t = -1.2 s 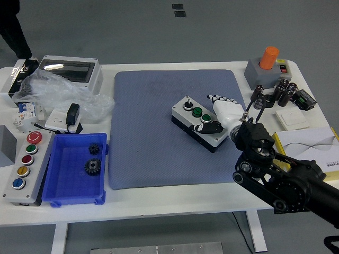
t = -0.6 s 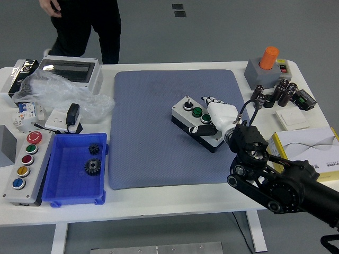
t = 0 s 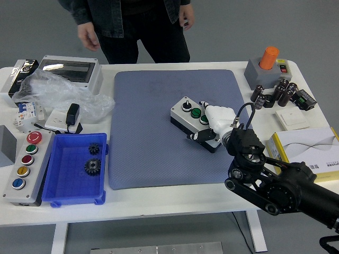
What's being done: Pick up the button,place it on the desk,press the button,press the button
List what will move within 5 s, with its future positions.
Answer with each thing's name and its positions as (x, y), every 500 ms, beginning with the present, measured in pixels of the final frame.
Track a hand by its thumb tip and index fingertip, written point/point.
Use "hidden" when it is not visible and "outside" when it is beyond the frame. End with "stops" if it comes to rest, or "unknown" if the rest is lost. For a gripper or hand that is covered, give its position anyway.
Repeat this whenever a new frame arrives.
grey four-button control box: (199, 124) (197, 129) (193, 121) (184, 121) (178, 124) (179, 129) (181, 132) (182, 133) stops
white five-fingered robot hand: (188, 137)/(200, 103) (188, 138)/(197, 108) (186, 132)/(193, 101) (180, 134)/(180, 101) (176, 139)/(169, 106) (177, 144)/(169, 111) (179, 147)/(171, 114) (180, 147)/(172, 115) stops
human hand on the left: (97, 44)/(96, 50) (110, 35)/(108, 38) (123, 43)/(121, 48) (127, 51)/(125, 55) stops
human hand on the right: (182, 25)/(185, 29) (221, 51)/(224, 53) (217, 48)/(219, 51) (215, 49)/(217, 52) (215, 51)/(217, 53) (214, 51)/(216, 54) (213, 50)/(216, 53) (213, 50)/(216, 53) (213, 50)/(216, 52) (214, 50)/(216, 52) (215, 42)/(217, 45)

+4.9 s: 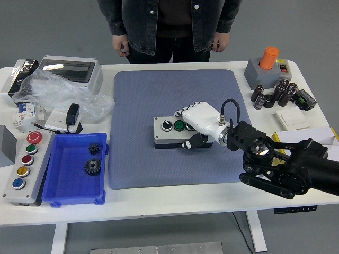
white five-fingered robot hand: (182, 145)/(174, 114) (179, 146)/(173, 115) (177, 144)/(172, 113) (174, 136)/(173, 102) (181, 126)/(183, 83) (199, 128)/(194, 104) (200, 129)/(192, 116) (200, 131)/(192, 119) (200, 121)/(191, 113) (210, 98)/(200, 90) (197, 110)/(206, 74)
human hand on the left: (128, 53)/(126, 56) (128, 54)/(125, 56) (128, 54)/(125, 57) (126, 50)/(125, 53) (121, 31)/(122, 35) outside (43, 30)/(39, 37) outside outside outside outside
human hand on the right: (214, 49)/(216, 51) (216, 21)/(219, 26) outside outside outside outside outside outside outside outside outside

